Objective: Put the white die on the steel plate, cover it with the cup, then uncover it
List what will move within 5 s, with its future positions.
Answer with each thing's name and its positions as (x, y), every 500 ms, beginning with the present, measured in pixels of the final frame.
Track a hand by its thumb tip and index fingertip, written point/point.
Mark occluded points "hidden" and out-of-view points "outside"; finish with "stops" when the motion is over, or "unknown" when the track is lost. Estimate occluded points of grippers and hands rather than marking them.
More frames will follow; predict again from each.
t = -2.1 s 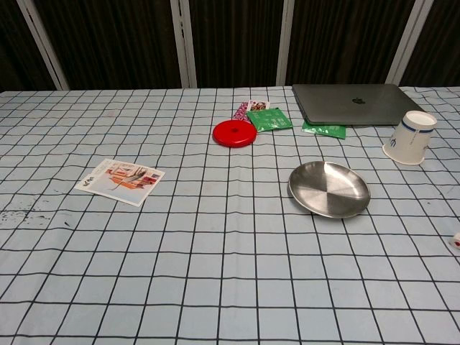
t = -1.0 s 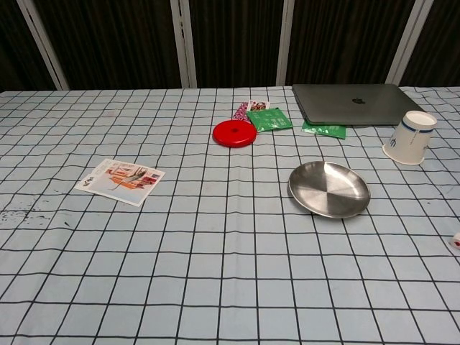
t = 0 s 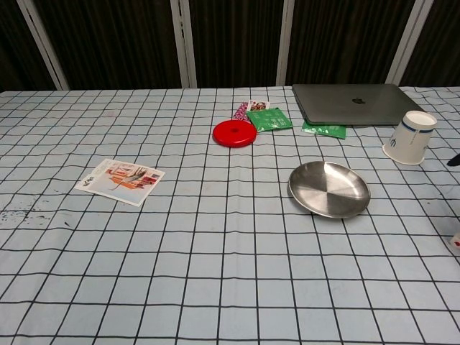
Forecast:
white die: (457, 241) (457, 241) (457, 241) (457, 241) (456, 237) (455, 236) (456, 236) (454, 230) (418, 209) (354, 187) (327, 186)
five-fingered robot hand: outside (459, 236)/(448, 221) (459, 235)/(444, 219) (459, 236)/(438, 220) (459, 239)/(440, 223) (459, 239)/(445, 225) (457, 241)/(448, 228) (455, 235)/(447, 223) (420, 215)/(412, 202) (356, 194)/(348, 180) (329, 193)/(322, 180)

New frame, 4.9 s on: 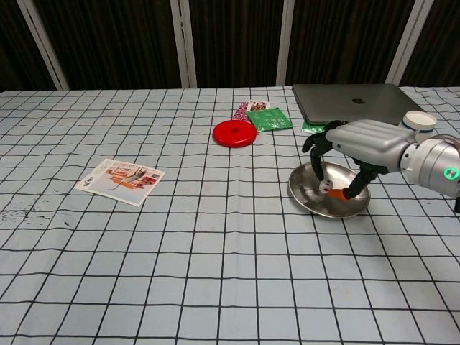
white die: (326, 186) (335, 187) (335, 191) stops
five-fingered robot hand: (327, 193)/(321, 180) (336, 193)/(330, 180) (344, 187)/(334, 162) (361, 160)/(340, 106) (407, 147)/(389, 97) (420, 145)/(404, 104) (425, 140)/(412, 106) (425, 136)/(414, 107) (422, 135)/(413, 109) (422, 135)/(417, 113) (418, 135)/(415, 114)

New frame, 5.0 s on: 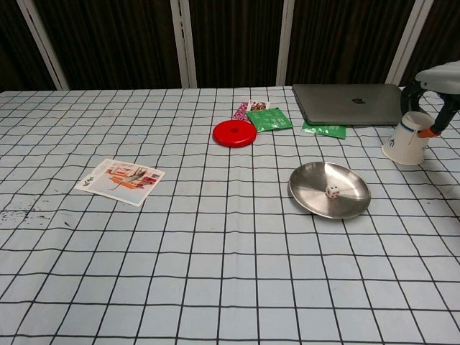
round steel plate: (330, 190) (330, 190) (330, 190) (330, 190) (330, 190) (330, 190) (331, 190) (327, 187) (323, 186) (320, 183) (316, 175)
white paper cup with blue stripe: (408, 139) (412, 137) (382, 130) (347, 133) (339, 148) (342, 162) (342, 176) (332, 173) (315, 166) (313, 155) (328, 160)
five-fingered robot hand: (418, 135)/(415, 114) (421, 134)/(418, 112) (394, 126)/(388, 102) (361, 129)/(353, 102) (354, 146)/(344, 117) (355, 160)/(346, 132) (355, 175)/(345, 147) (342, 174)/(333, 145) (323, 167)/(316, 139) (321, 155)/(317, 127) (336, 162)/(331, 133)

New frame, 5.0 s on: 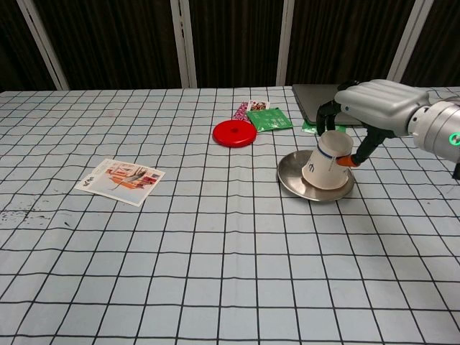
white die: hidden hidden hidden hidden hidden hidden hidden (316, 178) hidden hidden (321, 186)
round steel plate: (316, 175) (317, 181) (316, 185) (316, 179) (321, 175) (320, 185) (313, 188) (316, 182) (323, 175) (323, 180) (323, 180)
white paper cup with blue stripe: (328, 160) (316, 171) (308, 168) (321, 155) (327, 166) (311, 174) (305, 169) (328, 152) (333, 169) (312, 168) (313, 138)
five-fingered robot hand: (336, 162)/(331, 133) (326, 173)/(317, 143) (317, 169)/(309, 139) (329, 156)/(324, 128) (336, 167)/(329, 138) (320, 175)/(310, 145) (313, 170)/(306, 141) (336, 153)/(331, 125) (342, 170)/(334, 141) (321, 169)/(313, 139) (322, 140)/(317, 109)

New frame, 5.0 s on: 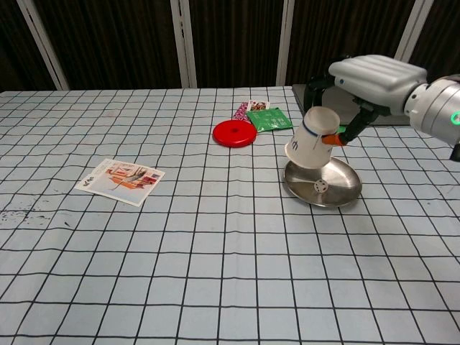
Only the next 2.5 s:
white paper cup with blue stripe: (313, 138) (377, 125) (410, 144) (412, 150) stops
five-fingered robot hand: (322, 140)/(317, 109) (386, 125)/(384, 97) (420, 145)/(414, 116) (429, 149)/(420, 110) (447, 137)/(440, 63) outside

